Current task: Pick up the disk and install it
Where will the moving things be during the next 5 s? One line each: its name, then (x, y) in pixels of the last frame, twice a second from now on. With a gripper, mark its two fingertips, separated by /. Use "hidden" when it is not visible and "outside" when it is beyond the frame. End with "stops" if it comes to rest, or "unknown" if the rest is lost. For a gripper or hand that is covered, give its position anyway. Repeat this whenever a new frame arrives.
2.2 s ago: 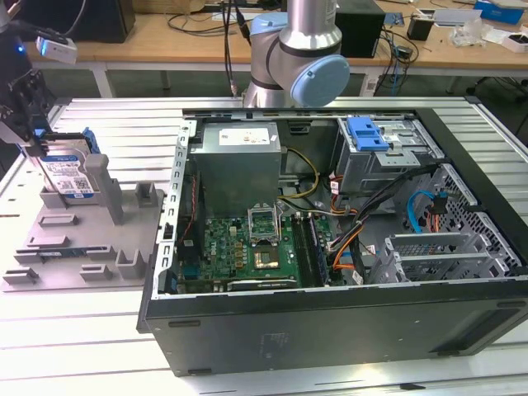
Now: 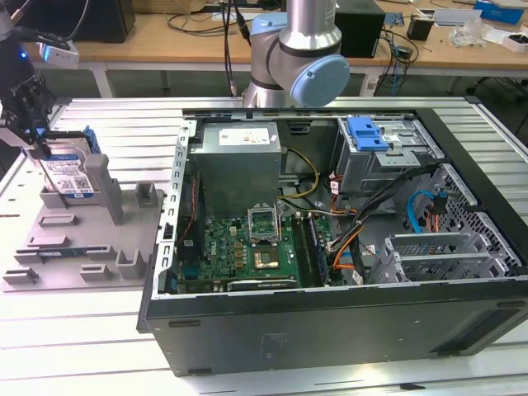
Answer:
hard disk in blue caddy: (68, 167) (68, 167) (68, 167) (68, 167) (68, 167) (67, 165) (66, 163) (65, 161) (62, 155) (58, 148) (54, 143)
gripper: (48, 148)/(41, 159) (48, 149)/(42, 160) (48, 149)/(42, 160) (48, 149)/(42, 160) (48, 150)/(42, 160) (48, 150)/(42, 160) (47, 148)/(41, 159) (45, 145)/(39, 156) (42, 139)/(35, 150) (37, 132)/(30, 142) (34, 126)/(27, 136)

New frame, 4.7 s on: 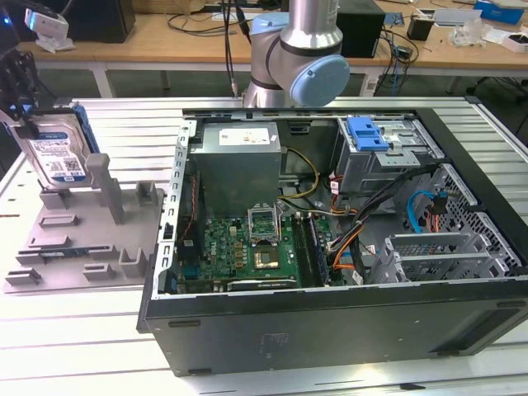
hard disk in blue caddy: (56, 145) (53, 141) (49, 137) (45, 130) (41, 122) (36, 113) (31, 101) (24, 88) (19, 75) (15, 64) (10, 53)
gripper: (36, 130)/(29, 140) (33, 124)/(26, 135) (30, 120)/(23, 130) (26, 113)/(18, 123) (20, 103)/(12, 112) (14, 93)/(6, 102) (8, 80)/outside (1, 66)/outside outside outside outside

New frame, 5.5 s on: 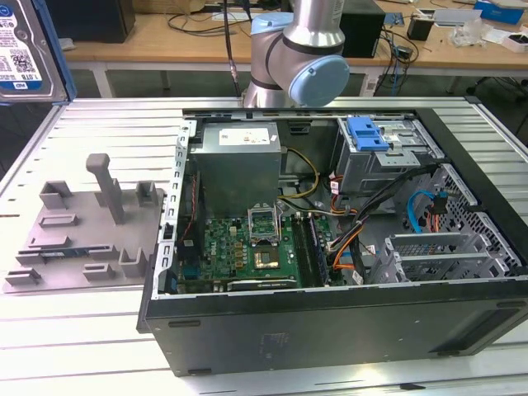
hard disk in blue caddy: (6, 41) (7, 42) (8, 42) (10, 43) (13, 43) (25, 46) (37, 49) (50, 52) (65, 55) (81, 57) (96, 60)
gripper: outside outside outside outside outside outside outside (13, 16)/(2, 24) (28, 19)/(18, 28) (47, 22)/(38, 31) (64, 24)/(55, 33)

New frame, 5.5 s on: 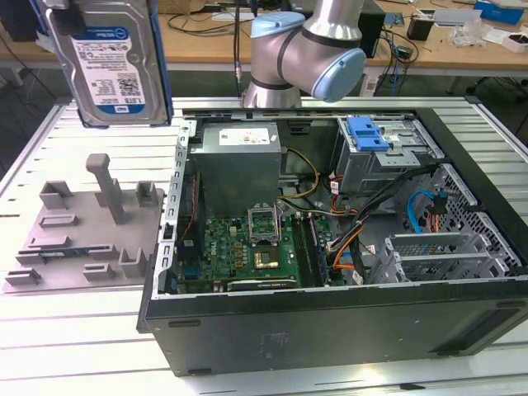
hard disk in blue caddy: (111, 63) (136, 67) (160, 70) (184, 74) (211, 79) (247, 84) (280, 89) (307, 94) (339, 99) (360, 103) (374, 105)
gripper: (81, 26)/(73, 36) (100, 29)/(94, 38) (123, 32)/(117, 43) (147, 36)/(143, 47) (180, 42)/(177, 53) (209, 46)/(208, 57) (249, 52)/(251, 64) (277, 56)/(281, 69) (307, 60)/(313, 73) (345, 66)/(354, 79) (346, 66)/(355, 79)

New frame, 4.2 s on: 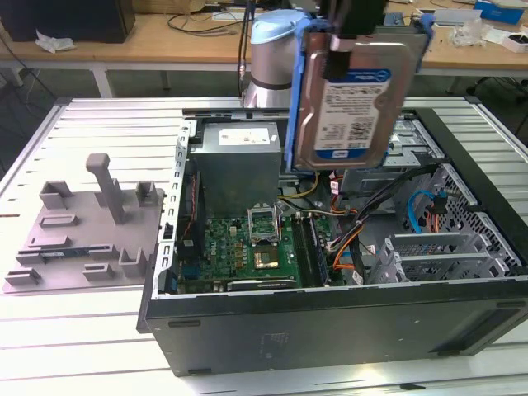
hard disk in blue caddy: (351, 101) (365, 104) (374, 105) (375, 105) (375, 105) (376, 105) (376, 105) (376, 105) (378, 107) (379, 112) (381, 119)
gripper: (321, 62)/(328, 75) (346, 66)/(354, 79) (346, 66)/(355, 79) (347, 66)/(355, 79) (347, 66)/(356, 79) (348, 66)/(356, 79) (348, 66)/(357, 79) (348, 66)/(357, 79) (349, 67)/(358, 81) (351, 72)/(360, 87) (353, 78)/(362, 94)

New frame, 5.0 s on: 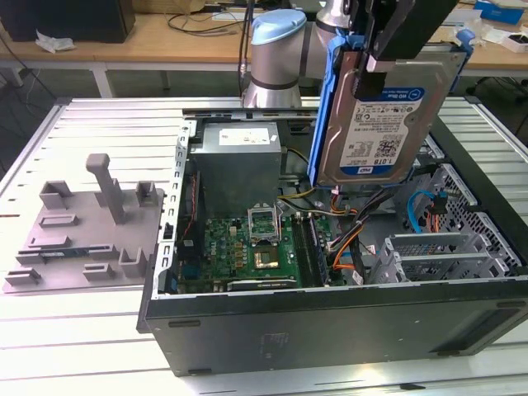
hard disk in blue caddy: (381, 119) (384, 125) (388, 130) (394, 135) (401, 137) (411, 140) (417, 141) (420, 143) (423, 144) (425, 145) (428, 146)
gripper: (353, 78)/(362, 94) (355, 83)/(364, 101) (357, 89)/(366, 107) (365, 93)/(375, 112) (373, 94)/(384, 114) (384, 97)/(395, 116) (391, 99)/(402, 118) (394, 101)/(406, 120) (397, 102)/(409, 122) (397, 103)/(409, 122) (402, 103)/(414, 123)

